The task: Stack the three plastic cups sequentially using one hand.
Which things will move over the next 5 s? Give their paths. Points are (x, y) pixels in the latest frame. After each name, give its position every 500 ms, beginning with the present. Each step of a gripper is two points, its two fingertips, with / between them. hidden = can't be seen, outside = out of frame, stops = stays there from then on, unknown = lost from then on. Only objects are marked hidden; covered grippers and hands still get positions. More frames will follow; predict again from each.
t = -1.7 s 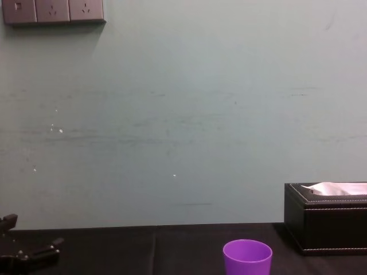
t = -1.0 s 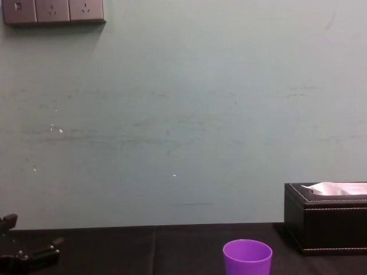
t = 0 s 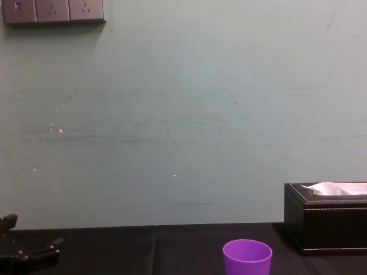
yellow-green plastic cup: hidden hidden hidden hidden hidden (336, 256) (310, 226) (273, 214) (248, 212) (245, 221) (242, 225)
right gripper: outside outside outside outside outside outside (281, 236)/(318, 220) (247, 223)/(280, 209) (223, 221)/(255, 207) (220, 231)/(252, 216) (217, 235)/(250, 220)

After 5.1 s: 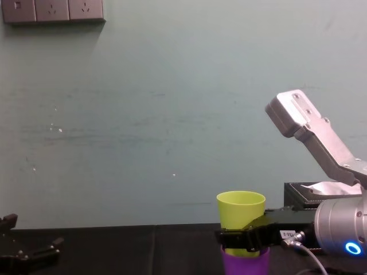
yellow-green plastic cup: (241, 226) (245, 243) (248, 257) stops
right gripper: (217, 236)/(249, 221) (215, 237)/(252, 218) (214, 235)/(254, 213) (215, 219)/(256, 199) (231, 221)/(274, 199) (271, 274)/(313, 245) outside outside outside outside outside

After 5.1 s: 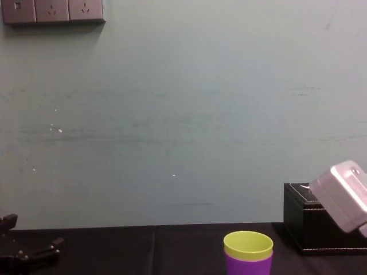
blue plastic cup: hidden hidden hidden hidden hidden hidden (249, 242) (247, 201) (247, 198) (247, 209) (248, 215)
right gripper: outside outside outside outside outside outside (220, 251)/(255, 237) (220, 209)/(254, 196) (222, 205)/(254, 192) (222, 215)/(254, 202) (223, 220)/(254, 207)

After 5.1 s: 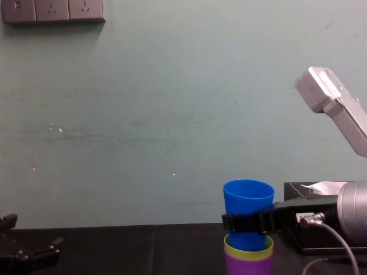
blue plastic cup: (248, 216) (249, 219) (248, 253) stops
right gripper: (224, 221)/(255, 208) (225, 224)/(256, 211) (222, 224)/(261, 210) (231, 221)/(274, 207) (278, 217)/(326, 204) (313, 253)/(363, 240) (314, 263)/(365, 249) (315, 270)/(366, 257) stops

